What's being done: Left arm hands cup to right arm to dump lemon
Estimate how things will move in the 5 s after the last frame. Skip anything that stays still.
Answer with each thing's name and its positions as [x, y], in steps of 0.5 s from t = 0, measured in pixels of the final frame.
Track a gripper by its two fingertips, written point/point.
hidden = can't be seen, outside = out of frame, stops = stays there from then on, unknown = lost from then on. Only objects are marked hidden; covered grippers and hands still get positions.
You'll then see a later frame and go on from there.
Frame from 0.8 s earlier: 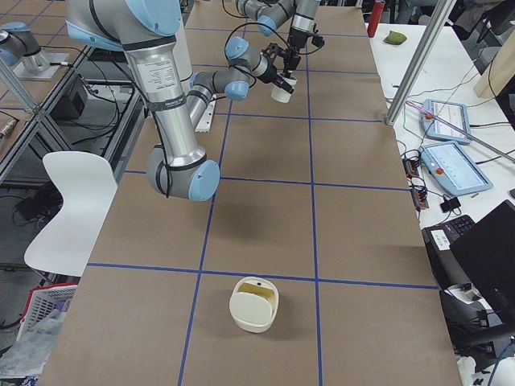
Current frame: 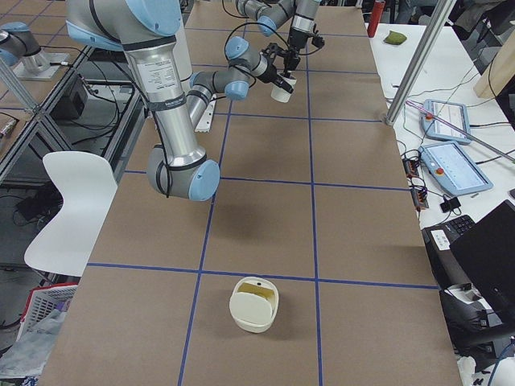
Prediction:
white cup: [283, 89] [283, 89] [284, 88] [284, 88] [285, 88] [288, 87] [292, 86] [302, 80] [315, 69] [325, 58] [312, 44]
robot's left gripper: [285, 79]/[287, 81] [286, 80]/[287, 81] [286, 80]/[286, 80] [286, 80]/[286, 80] [287, 80]/[287, 80] [289, 79]/[289, 80] [292, 79]/[292, 80] [300, 77]/[301, 77] [313, 70]/[313, 70] [324, 52]/[325, 53] [315, 38]/[315, 38]
robot's right gripper: [281, 85]/[292, 92] [281, 85]/[293, 92] [281, 84]/[293, 91] [280, 83]/[293, 91] [280, 83]/[293, 91] [280, 83]/[293, 91] [280, 83]/[293, 91] [280, 83]/[293, 91] [283, 86]/[296, 94] [305, 104]/[317, 115] [320, 133]/[333, 148]

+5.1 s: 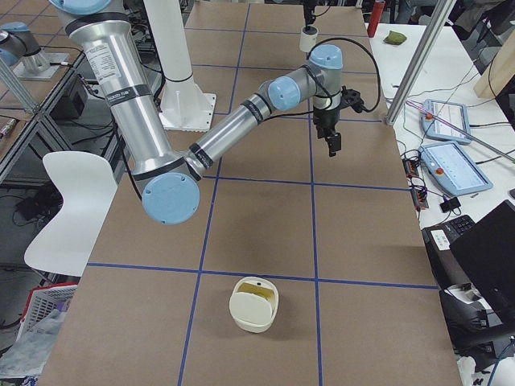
white cup: [308, 39] [296, 39] [284, 40] [283, 44] stops
robot's left gripper: [307, 32]/[307, 33] [286, 26]/[286, 27] [284, 35]/[284, 35] [282, 36]/[282, 38] [286, 23]/[288, 29] outside/[302, 5] outside outside outside outside outside
robot's right gripper: [322, 139]/[333, 156] [319, 149]/[326, 168] [318, 150]/[325, 170] [319, 149]/[325, 169] [319, 152]/[325, 173] [315, 173]/[319, 196] [292, 210]/[291, 239] [280, 228]/[278, 257] [282, 238]/[282, 267] stops

